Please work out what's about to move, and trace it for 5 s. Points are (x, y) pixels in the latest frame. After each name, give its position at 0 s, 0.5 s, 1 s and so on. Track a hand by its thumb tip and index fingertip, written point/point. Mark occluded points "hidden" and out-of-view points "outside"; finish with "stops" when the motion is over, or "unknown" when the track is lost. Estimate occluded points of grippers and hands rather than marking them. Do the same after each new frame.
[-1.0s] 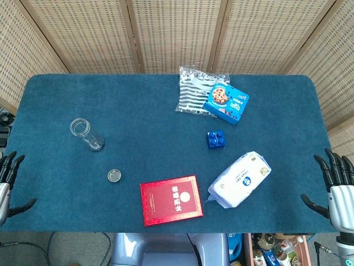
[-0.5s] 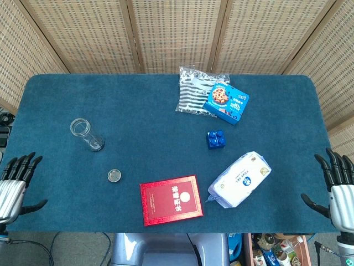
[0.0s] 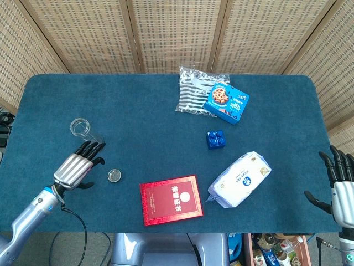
small round metal tea strainer: (114, 176) (114, 176) (114, 176) (114, 176) (114, 176) (114, 175) (124, 166) (107, 144) (85, 129) (78, 126) (77, 126)
left robot hand: (93, 183)/(103, 163) (105, 179)/(111, 169) (109, 178)/(113, 170) (110, 177)/(113, 170) (112, 177)/(114, 170) (112, 176)/(114, 170) (120, 167)/(123, 160) (103, 146)/(104, 139) (80, 131)/(80, 125) (73, 127)/(73, 122) (73, 126)/(72, 121)

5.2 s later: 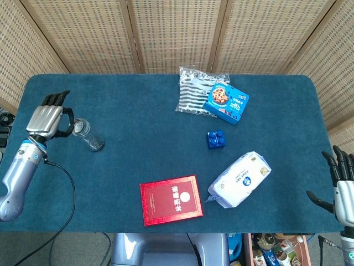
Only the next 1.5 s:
left robot hand: (73, 127)/(72, 122) (71, 128)/(70, 123) (74, 125)/(73, 120) (74, 128)/(76, 98)

